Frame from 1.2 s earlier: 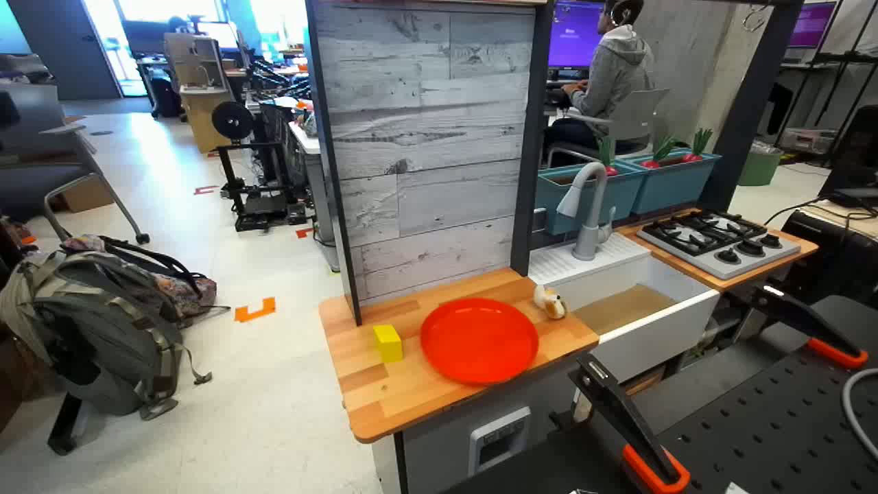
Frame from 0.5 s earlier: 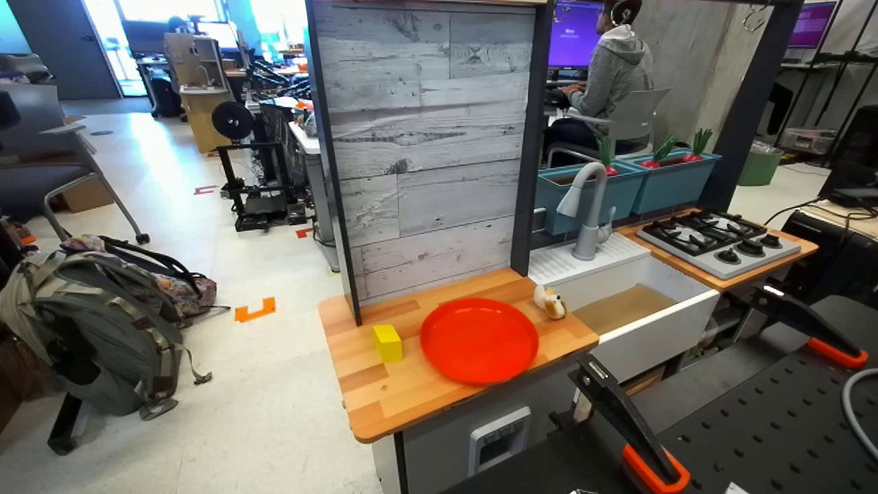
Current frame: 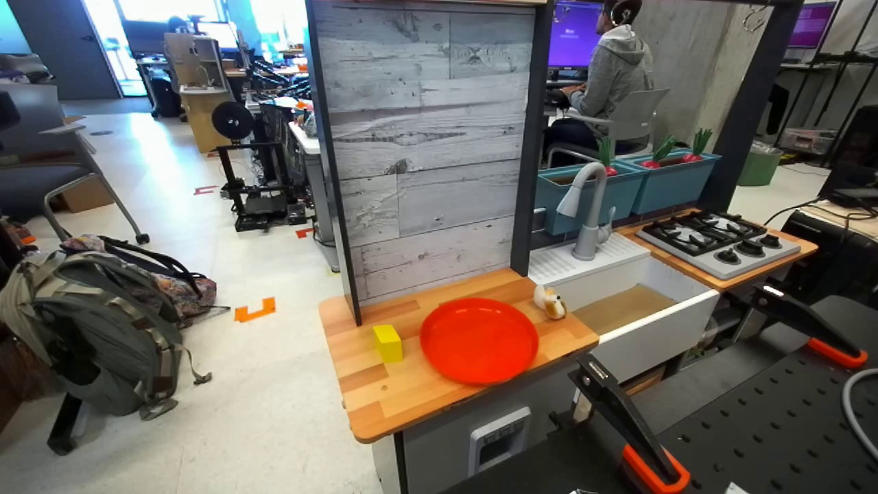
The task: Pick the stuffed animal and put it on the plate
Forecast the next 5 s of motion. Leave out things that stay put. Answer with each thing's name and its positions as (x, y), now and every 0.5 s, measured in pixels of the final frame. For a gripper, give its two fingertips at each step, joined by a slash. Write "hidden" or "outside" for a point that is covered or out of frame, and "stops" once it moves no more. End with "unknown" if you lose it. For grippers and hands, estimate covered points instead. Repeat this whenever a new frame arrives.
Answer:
small white and brown stuffed animal: (550, 302) (550, 302) (550, 302) (550, 302) (550, 302) (550, 302) (550, 302) (551, 302) (552, 298) (533, 291) (499, 298)
gripper: outside (638, 63)/(574, 67) (605, 173)/(550, 175) (604, 233)/(555, 236) (603, 238)/(554, 242) (596, 270)/(549, 274) (588, 290)/(542, 294) (576, 301)/(543, 304) (563, 307)/(553, 308) (545, 291)/(538, 291) (501, 304)/(494, 305)

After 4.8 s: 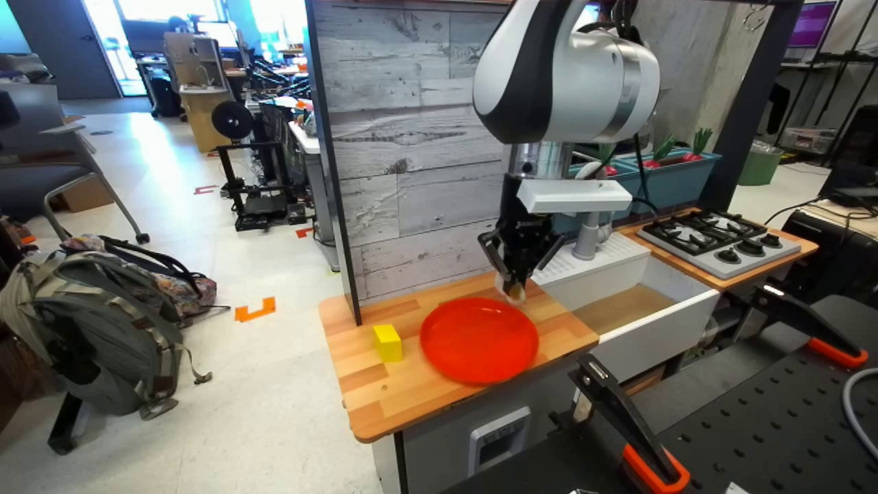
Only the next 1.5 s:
small white and brown stuffed animal: (510, 287) (483, 313) (480, 321) (477, 322)
gripper: (517, 293)/(509, 294) (490, 318)/(482, 320) (486, 326)/(479, 328) (490, 319)/(464, 326)

